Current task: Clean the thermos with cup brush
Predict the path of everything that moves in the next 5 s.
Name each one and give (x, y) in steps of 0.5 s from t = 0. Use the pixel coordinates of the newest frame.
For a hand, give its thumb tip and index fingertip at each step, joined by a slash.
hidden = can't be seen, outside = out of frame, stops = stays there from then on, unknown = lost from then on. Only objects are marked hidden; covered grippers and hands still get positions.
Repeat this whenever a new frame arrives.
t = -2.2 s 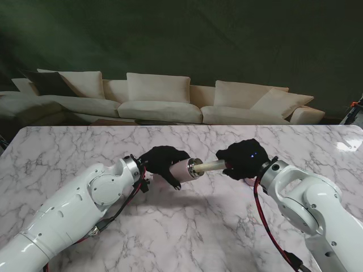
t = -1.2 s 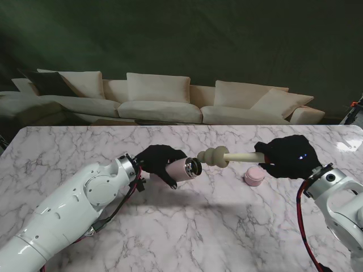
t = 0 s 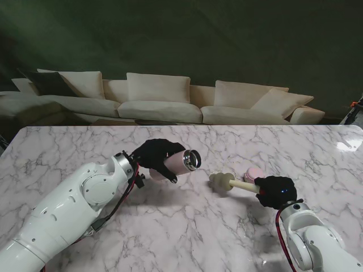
pink thermos lid: (254, 176) (254, 176) (254, 176) (254, 176) (254, 176) (254, 176) (254, 176) (254, 176) (255, 175) (256, 173) (249, 165)
sponge cup brush with red-tipped handle: (244, 186) (241, 192) (238, 198) (237, 201) stops
right robot hand: (257, 196)/(255, 182) (251, 202)/(254, 187) (245, 208)/(252, 193) (244, 200)/(253, 185) (247, 179)/(253, 162) (246, 181)/(246, 158) (246, 185)/(243, 164) (247, 184)/(243, 168) (247, 184)/(245, 168) (247, 183)/(247, 167) (240, 173)/(241, 157)

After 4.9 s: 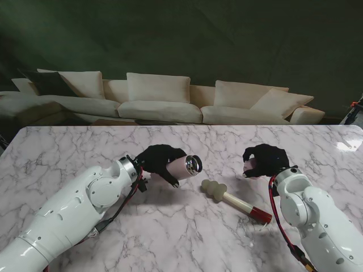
pink thermos lid: (254, 168) (227, 153) (212, 157) (209, 157) (206, 158) (204, 160) (202, 162) (204, 162) (203, 161) (201, 160) (201, 164)
left robot hand: (177, 186)/(187, 155) (180, 183)/(189, 152) stops
right robot hand: (244, 175)/(245, 159) (218, 164)/(219, 145) (201, 165)/(203, 148) (198, 164)/(201, 147) (196, 165)/(198, 149) (194, 166)/(196, 151) (192, 171)/(193, 154) (193, 171)/(193, 155) (193, 169)/(193, 153) (189, 164)/(193, 150) (187, 155)/(193, 149)

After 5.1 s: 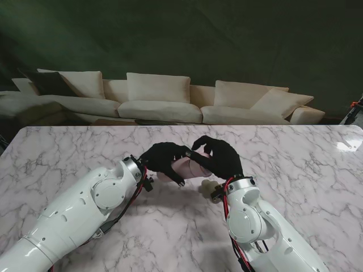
right robot hand: (187, 153)/(193, 148) (188, 147)/(194, 139) (192, 157)/(202, 128) (198, 175)/(205, 141) (195, 164)/(204, 144) (206, 164)/(212, 132) (214, 189)/(202, 156) (209, 184)/(199, 155) (204, 176)/(198, 155) (198, 166)/(201, 153) (199, 170)/(199, 146)

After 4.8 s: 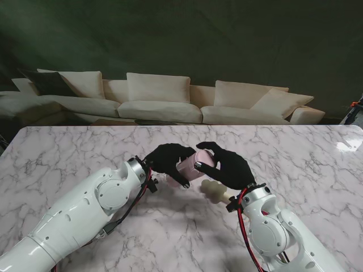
right robot hand: (196, 165)/(197, 146) (206, 179)/(202, 145) (207, 184)/(199, 146) (197, 175)/(190, 146) (190, 165)/(193, 140) (197, 178)/(198, 138) (191, 167)/(193, 139) (190, 169)/(191, 133) (201, 189)/(195, 163) (196, 189)/(190, 164) (201, 194)/(195, 156)

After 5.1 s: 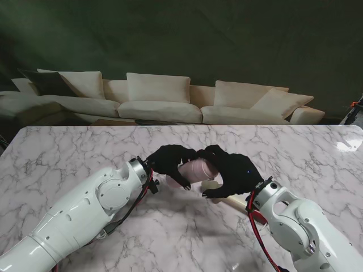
right robot hand: (203, 195)/(196, 155) (198, 179)/(199, 154) (195, 167)/(200, 153) (199, 173)/(200, 153) (203, 179)/(200, 152) (202, 179)/(203, 153) (192, 171)/(209, 156) (194, 175)/(196, 134) (193, 176)/(200, 151) (194, 179)/(196, 139) (193, 178)/(192, 137)

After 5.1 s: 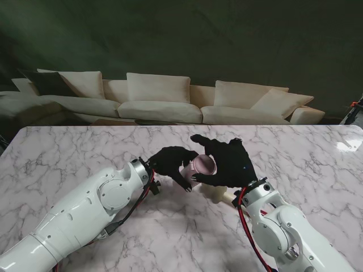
pink thermos body: (189, 175) (189, 173) (189, 167) (187, 165) (184, 165) (183, 165) (182, 165) (179, 164) stops
pink thermos lid: (204, 165) (202, 163) (199, 155) (196, 151) (192, 150) (190, 149) (185, 148) (181, 147) (179, 146) stops
left robot hand: (189, 190)/(199, 155) (190, 188)/(197, 152) (189, 180)/(192, 145) (189, 176)/(188, 144) (188, 175)/(184, 144) (187, 175)/(181, 146) (184, 174)/(177, 147) (181, 173)/(171, 149) (180, 173)/(170, 150) stops
right robot hand: (192, 178)/(191, 138) (193, 165)/(200, 124) (214, 169)/(223, 128) (216, 171)/(226, 133) (218, 172)/(229, 135) stops

